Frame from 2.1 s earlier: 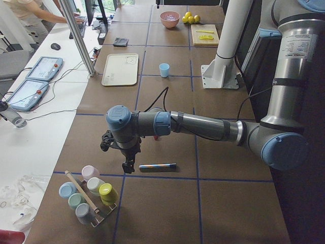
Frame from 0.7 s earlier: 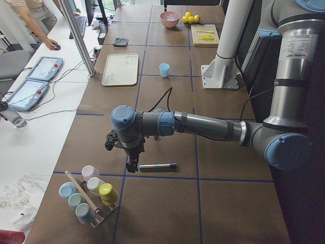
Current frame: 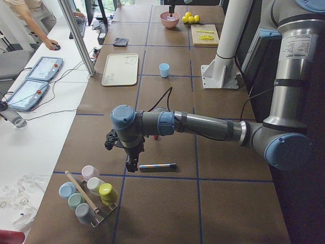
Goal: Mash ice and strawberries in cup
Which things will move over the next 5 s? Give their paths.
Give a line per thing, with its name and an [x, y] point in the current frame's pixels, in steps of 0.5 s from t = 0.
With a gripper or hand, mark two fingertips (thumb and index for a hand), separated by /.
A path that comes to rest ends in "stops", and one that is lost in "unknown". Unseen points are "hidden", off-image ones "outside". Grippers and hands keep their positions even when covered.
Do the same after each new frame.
hand on the right: [80, 17]/[84, 18] [80, 18]/[84, 19] [80, 19]/[84, 20] [80, 18]/[84, 19] outside outside outside [60, 21]/[63, 23] [60, 21]/[63, 23] [60, 21]/[63, 23] [59, 18]/[62, 20]
robot's right gripper: [171, 18]/[173, 15] [172, 20]/[174, 16] [172, 21]/[174, 17] [172, 21]/[174, 18] [172, 21]/[173, 19] [172, 21]/[173, 19] [172, 20]/[172, 19] [170, 18]/[171, 17] [164, 22]/[165, 21] [162, 40]/[163, 39] [166, 60]/[168, 59]

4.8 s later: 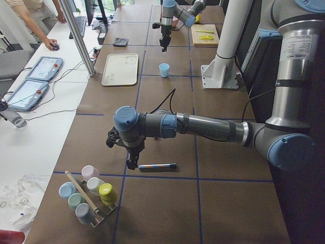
hand on the right: [60, 21]/[63, 23] [57, 15]/[60, 18] [55, 10]/[57, 13] outside outside outside outside outside outside outside outside
robot's right gripper: [164, 53]/[165, 52] [166, 64]/[167, 63] [165, 66]/[167, 65] [163, 64]/[168, 61] [161, 43]/[165, 41] [164, 22]/[166, 20] [169, 15]/[169, 11] [171, 14]/[169, 10] [173, 17]/[170, 13] stops

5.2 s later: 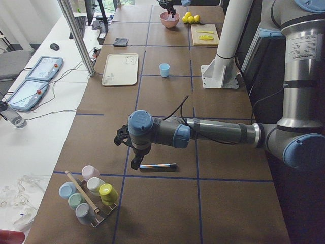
robot's right gripper: [173, 19]/[169, 15] [172, 19]/[169, 16] [171, 18]/[170, 17] [173, 14]/[171, 13] [170, 14]/[169, 13] [166, 21]/[165, 21] [164, 39]/[164, 38] [164, 57]/[165, 56] [165, 63]/[166, 62] [164, 64]/[166, 62] [163, 53]/[165, 50]

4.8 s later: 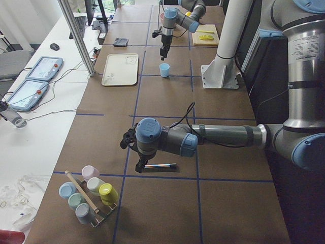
robot's right gripper: [163, 61]/[166, 59] [164, 41]/[166, 38] [169, 19]/[168, 15] [172, 14]/[170, 10] [171, 17]/[169, 13] [171, 22]/[169, 17] [171, 22]/[169, 18] [172, 21]/[171, 18] [172, 17]/[172, 16] [164, 15]/[164, 15] [160, 32]/[161, 32]

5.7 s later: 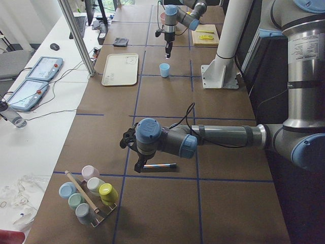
red strawberry: hidden hidden hidden hidden hidden hidden hidden [156, 137] [156, 137] [154, 132] [152, 126]
robot's left gripper: [141, 168]/[150, 152] [141, 168]/[150, 152] [141, 168]/[150, 152] [143, 170]/[151, 154] [146, 164]/[152, 148] [150, 151]/[152, 137] [155, 140]/[156, 128] [157, 139]/[158, 128] [156, 141]/[157, 130] [156, 138]/[157, 134] [151, 121]/[151, 117]
robot's right gripper: [169, 59]/[169, 58] [166, 65]/[167, 64] [166, 67]/[167, 65] [164, 63]/[166, 60] [156, 36]/[161, 34] [156, 28]/[160, 26] stops

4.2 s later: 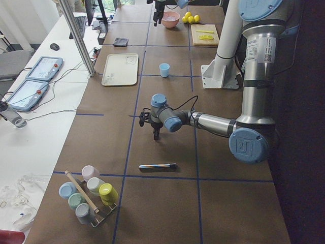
red strawberry: [156, 137] [153, 129] hidden hidden hidden hidden hidden hidden hidden hidden hidden
robot's left gripper: [156, 141]/[157, 131] [155, 136]/[156, 132] [149, 106]/[149, 101] [157, 72]/[157, 68] [162, 66]/[161, 62] [163, 67]/[163, 63] [164, 69]/[163, 59] [156, 78]/[156, 68] [146, 100]/[149, 91] [136, 135]/[141, 124] [131, 164]/[134, 151]
robot's right gripper: [156, 28]/[159, 25] [155, 28]/[159, 25] [156, 27]/[159, 24] [156, 22]/[159, 19] [157, 15]/[158, 12] [157, 14]/[158, 10] [157, 14]/[158, 11] [156, 12]/[157, 8] stops

